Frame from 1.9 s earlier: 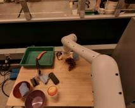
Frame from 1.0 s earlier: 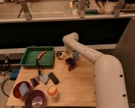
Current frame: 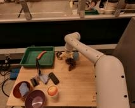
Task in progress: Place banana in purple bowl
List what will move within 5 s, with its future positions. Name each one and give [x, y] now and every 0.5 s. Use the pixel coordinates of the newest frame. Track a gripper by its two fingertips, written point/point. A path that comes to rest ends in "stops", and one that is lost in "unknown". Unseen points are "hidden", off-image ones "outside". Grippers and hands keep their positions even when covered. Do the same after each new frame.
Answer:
small dark grape: [59, 57] [58, 57] [58, 58] [57, 59] [56, 60] [55, 61] [54, 62] [54, 62] [53, 64] [51, 67] [50, 69]
robot's right gripper: [65, 56]/[65, 55] [64, 55]/[64, 55] [62, 57]/[62, 56] [62, 58]/[62, 57] [61, 60]/[61, 59] [60, 59]/[60, 58] [59, 60]/[59, 59] [58, 60]/[58, 59] [57, 59]/[57, 59] [55, 63]/[54, 62] [53, 65]/[53, 64]

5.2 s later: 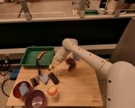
small dark grape: [50, 70] [49, 71] [47, 71] [45, 72] [44, 74] [42, 76] [40, 78] [39, 80] [37, 82] [37, 83] [36, 84]
robot's right gripper: [53, 65]/[53, 65] [53, 67]/[53, 65] [51, 66]/[50, 65] [49, 67]/[48, 66] [47, 69]/[46, 68] [45, 71]/[44, 70] [43, 73]/[43, 72] [41, 74]/[41, 73] [40, 76]/[39, 75] [39, 77]/[38, 76] [39, 78]/[38, 77]

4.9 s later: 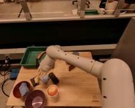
small dark grape: [36, 84] [36, 84] [36, 85] [35, 86] [35, 87] [35, 88] [35, 89] [35, 90] [36, 90] [36, 91] [36, 92]
robot's right gripper: [39, 77]/[38, 77] [38, 78]/[37, 77] [38, 79]/[37, 78] [37, 79]/[36, 78] [36, 80]/[36, 79] [36, 81]/[35, 80] [36, 82]/[35, 81] [36, 82]/[35, 82] [36, 83]/[35, 82] [37, 84]/[34, 83] [38, 86]/[33, 83]

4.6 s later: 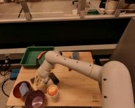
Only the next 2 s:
small dark grape: [36, 91] [36, 92] [37, 93] [37, 94] [39, 97]
robot's right gripper: [37, 85]/[34, 83] [38, 86]/[33, 83] [38, 87]/[34, 84] [40, 88]/[33, 84] [41, 89]/[32, 83]

